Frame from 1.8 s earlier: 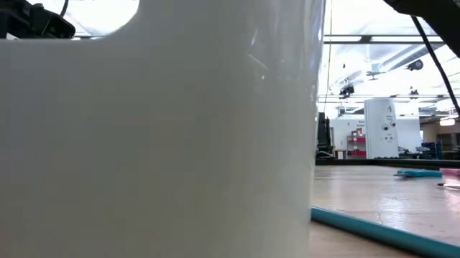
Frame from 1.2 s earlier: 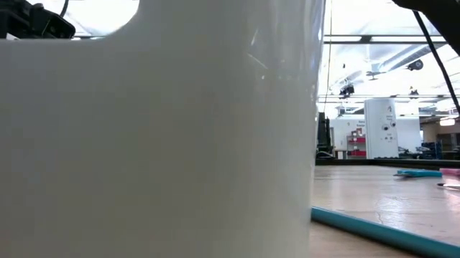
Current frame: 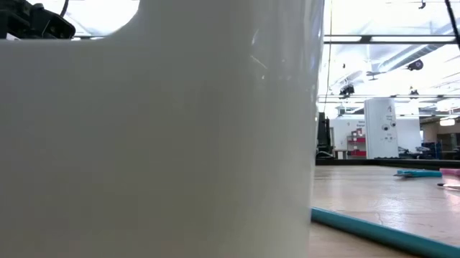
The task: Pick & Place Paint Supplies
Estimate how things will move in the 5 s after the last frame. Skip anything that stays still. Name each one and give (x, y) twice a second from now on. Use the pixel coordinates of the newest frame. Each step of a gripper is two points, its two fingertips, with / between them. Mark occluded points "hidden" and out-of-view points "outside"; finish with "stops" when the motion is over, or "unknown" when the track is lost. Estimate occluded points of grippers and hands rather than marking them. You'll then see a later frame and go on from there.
right gripper: outside (266, 93)/(291, 90) (246, 116)/(274, 115) (237, 143)/(266, 143) (234, 166)/(262, 166) (234, 171)/(259, 171) (239, 172)/(254, 172) (243, 172)/(250, 172) (242, 165)/(249, 165) (241, 154)/(248, 154) outside

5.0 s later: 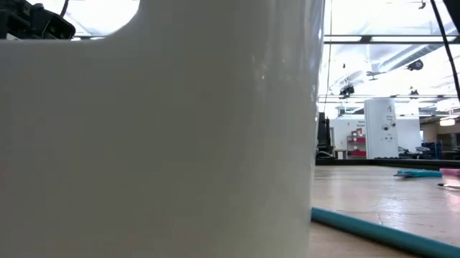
right gripper: outside outside outside (184, 37)/(207, 41) (173, 61)/(216, 67) (158, 61)/(243, 74) (146, 24)/(239, 35) outside outside (226, 79)/(273, 82) (245, 112)/(285, 114)

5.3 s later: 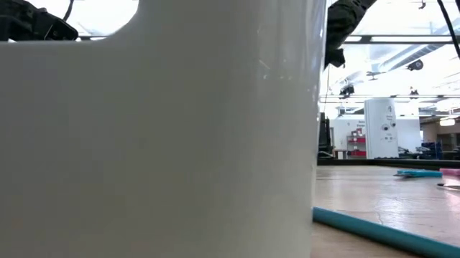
right gripper: (262, 140)/(298, 140) (255, 154)/(287, 154) (241, 161)/(269, 161) (245, 172)/(265, 172) (251, 172)/(260, 172) (252, 158)/(259, 158) (246, 123)/(254, 123) (237, 81)/(247, 81) (228, 35)/(241, 36) (210, 13)/(224, 15) (201, 29)/(216, 31)

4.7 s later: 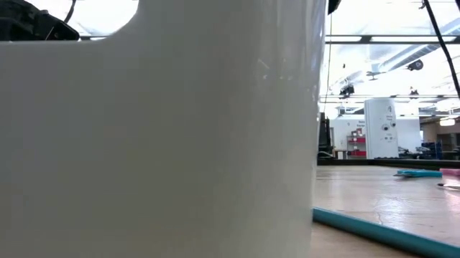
right gripper: (201, 7)/(216, 9) (201, 43)/(217, 46) (190, 63)/(241, 68) (180, 75)/(266, 82) outside outside outside (244, 125)/(284, 129) (259, 142)/(295, 144) (274, 158)/(307, 158) (270, 156)/(302, 156)

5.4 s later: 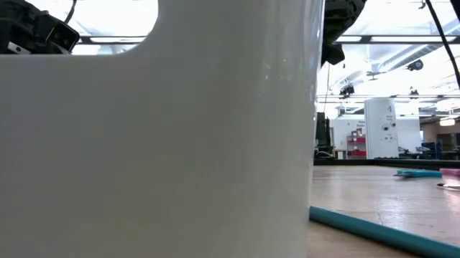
right gripper: (262, 150)/(295, 150) (266, 171)/(295, 171) (273, 172)/(284, 172) (275, 172)/(282, 172) (271, 155)/(279, 155) (260, 120)/(270, 120) (246, 97)/(257, 98) (231, 75)/(245, 76) (216, 65)/(245, 70) (198, 77)/(265, 86) (188, 67)/(264, 75)

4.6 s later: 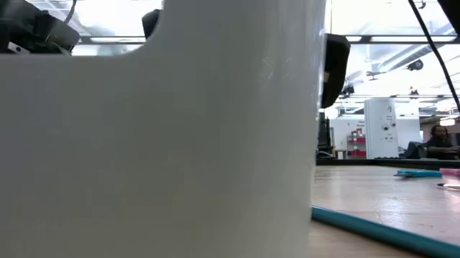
right gripper: (194, 79)/(270, 90) (187, 64)/(262, 72) outside outside outside outside outside outside outside outside outside

